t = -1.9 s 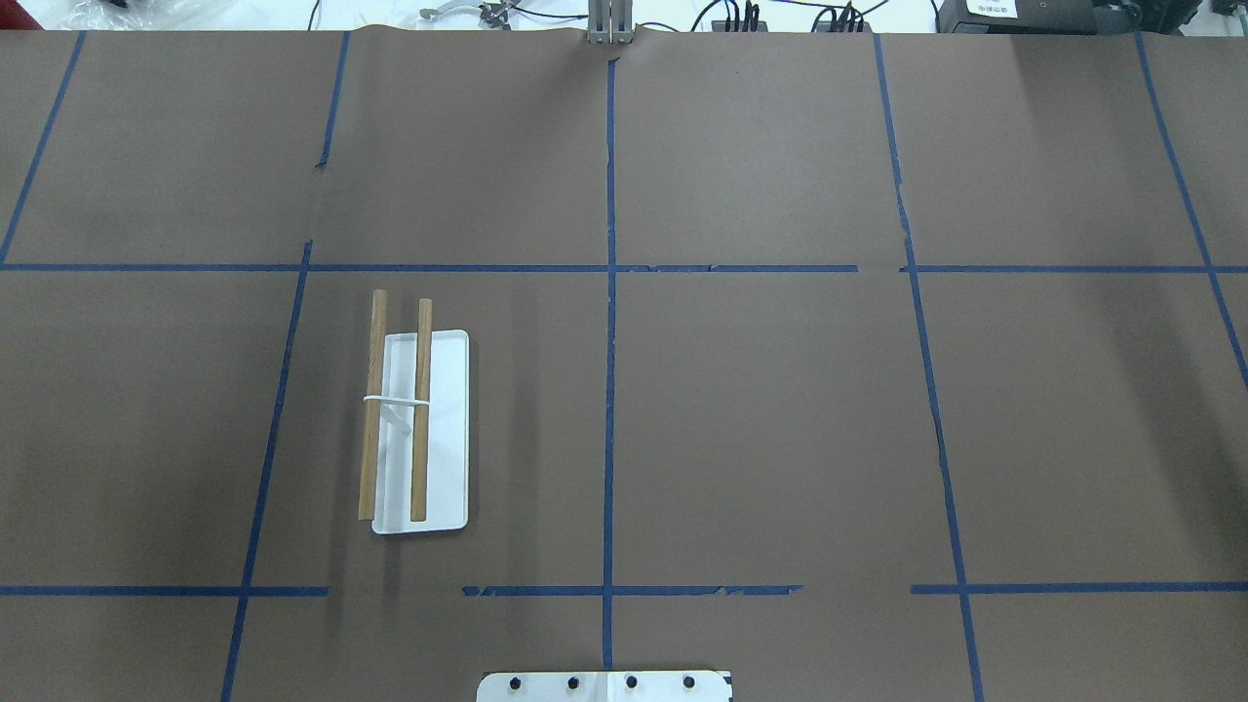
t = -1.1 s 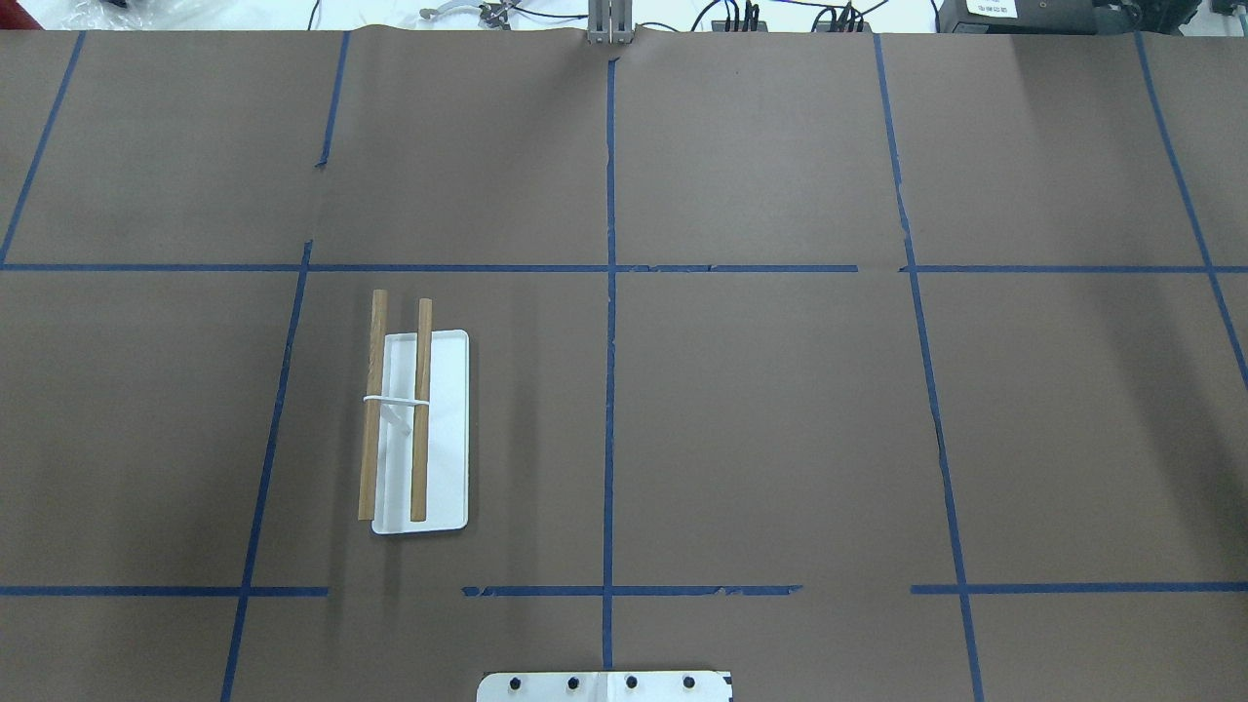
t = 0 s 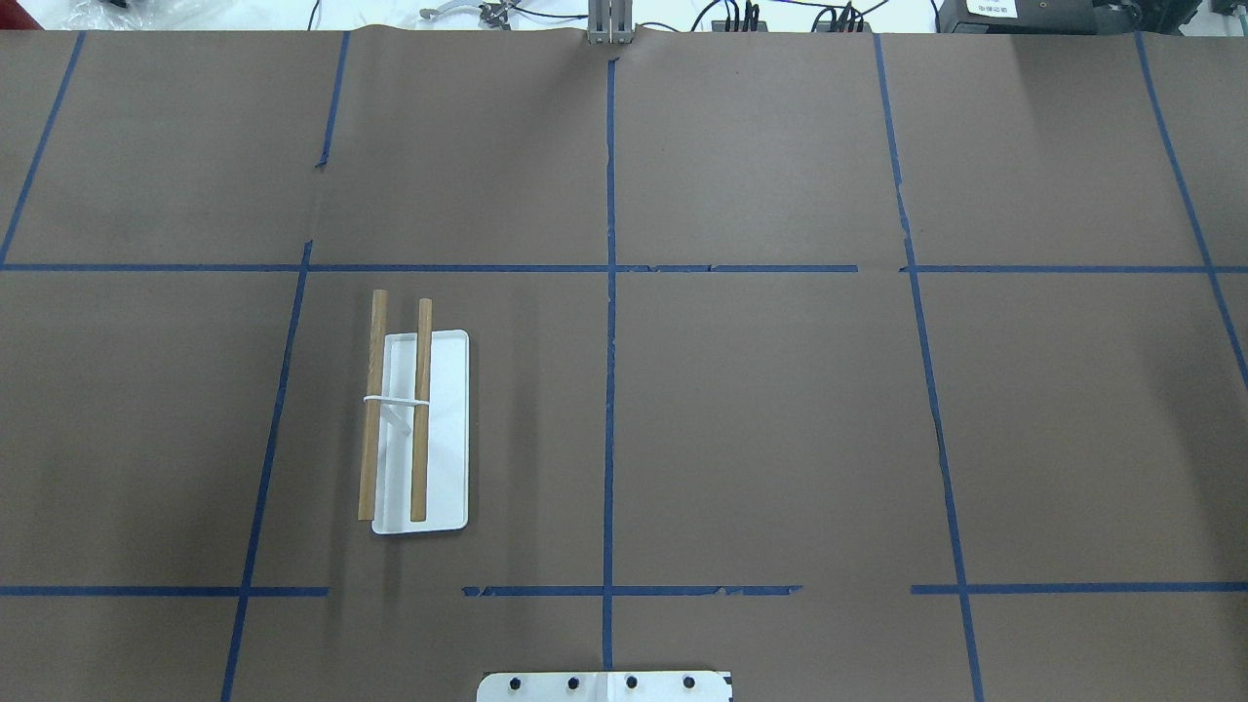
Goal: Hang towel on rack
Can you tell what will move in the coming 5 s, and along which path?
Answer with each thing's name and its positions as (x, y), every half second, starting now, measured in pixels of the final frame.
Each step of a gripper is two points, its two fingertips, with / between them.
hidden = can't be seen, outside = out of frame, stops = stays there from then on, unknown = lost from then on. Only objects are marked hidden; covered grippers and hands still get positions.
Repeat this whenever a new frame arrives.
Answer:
purple towel: hidden hidden hidden hidden hidden hidden hidden (937, 366) (721, 396) (641, 399) (612, 362)
robot's left gripper: outside outside outside outside outside outside outside outside (92, 187)/(149, 154) (322, 222)/(382, 153) (459, 260)/(513, 176)
robot's right gripper: outside outside outside outside outside outside outside (1003, 282)/(1003, 282) (726, 318)/(726, 318) (644, 286)/(645, 286) (607, 238)/(607, 239)

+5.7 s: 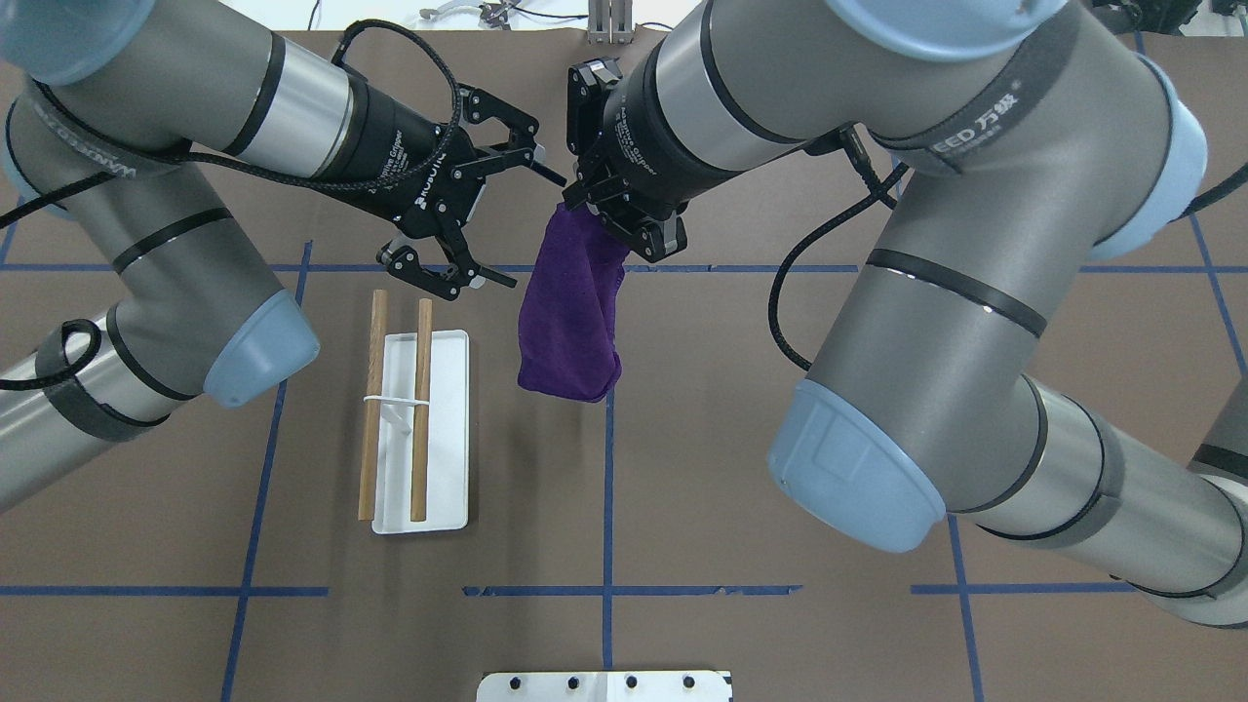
purple towel: (571, 308) (577, 307) (580, 308) (563, 319) (474, 365) (392, 404) (360, 397) (380, 397) (409, 398) stops
robot's left gripper: (513, 276)/(558, 187) (544, 275)/(575, 210) (565, 248)/(566, 246) (545, 260)/(546, 258) (453, 333)/(455, 331) (318, 387)/(319, 387) (266, 377)/(267, 377) (252, 373)/(271, 363) (209, 336)/(257, 310) (77, 290)/(129, 288) outside
robot's right gripper: (578, 200)/(578, 200) (573, 199)/(574, 200) (573, 203)/(573, 203) (586, 190)/(619, 247) (627, 188)/(691, 283) (638, 195)/(705, 286) (640, 198)/(707, 287) (650, 193)/(715, 283) (790, 189)/(859, 261) (960, 218)/(1047, 252) (1106, 229)/(1202, 240)

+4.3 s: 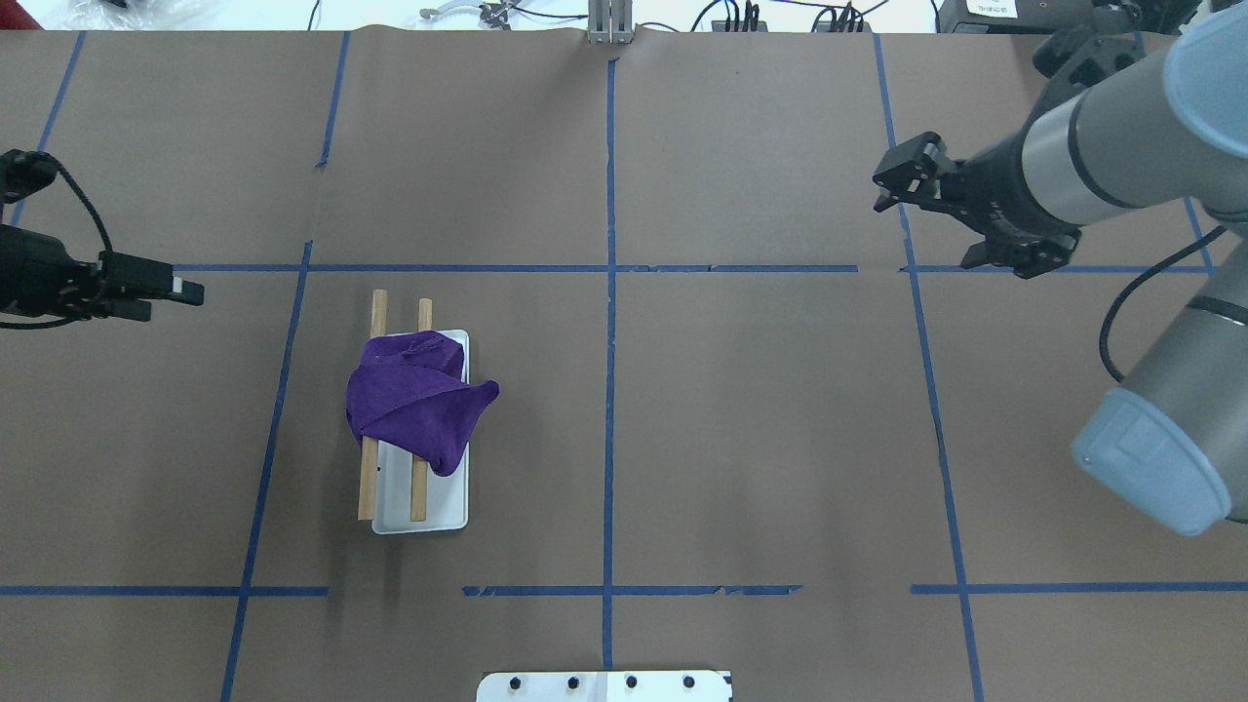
robot's left gripper: (148, 311)/(198, 297) outside/(30, 268) outside outside outside outside outside outside outside outside outside
robot's right gripper: (888, 204)/(967, 255) (1040, 229)/(1133, 247) (1210, 229)/outside outside outside outside outside stops

